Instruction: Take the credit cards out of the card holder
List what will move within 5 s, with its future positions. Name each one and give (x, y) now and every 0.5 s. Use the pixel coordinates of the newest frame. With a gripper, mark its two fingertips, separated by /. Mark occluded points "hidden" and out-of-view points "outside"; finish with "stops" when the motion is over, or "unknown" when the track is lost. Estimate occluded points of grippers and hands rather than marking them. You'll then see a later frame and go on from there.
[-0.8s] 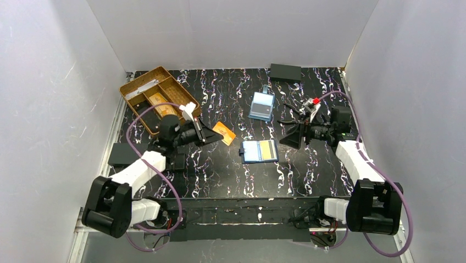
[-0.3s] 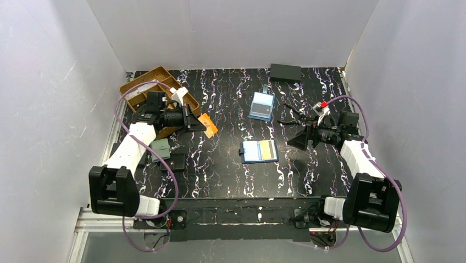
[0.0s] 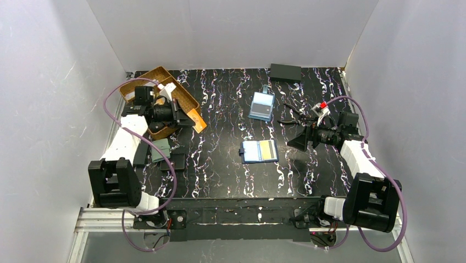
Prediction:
orange credit card: (197, 121) (179, 112) (170, 109) (168, 111) stops
robot's left gripper: (195, 123)/(195, 123) (176, 115)/(176, 115) (166, 109)/(166, 108) (154, 105)/(160, 103) (160, 109)/(170, 97) (216, 152)/(226, 147) (249, 155)/(257, 152) (255, 156)/(261, 154) (258, 153)/(264, 151) stops
robot's right gripper: (288, 142)/(296, 136) (288, 143)/(296, 137) (288, 143)/(296, 137) (288, 143)/(296, 137) (289, 143)/(297, 135) (279, 149)/(286, 142) (270, 146)/(275, 146) (269, 148)/(273, 148) (270, 148)/(273, 149) (270, 147)/(273, 148) (271, 144)/(273, 145)

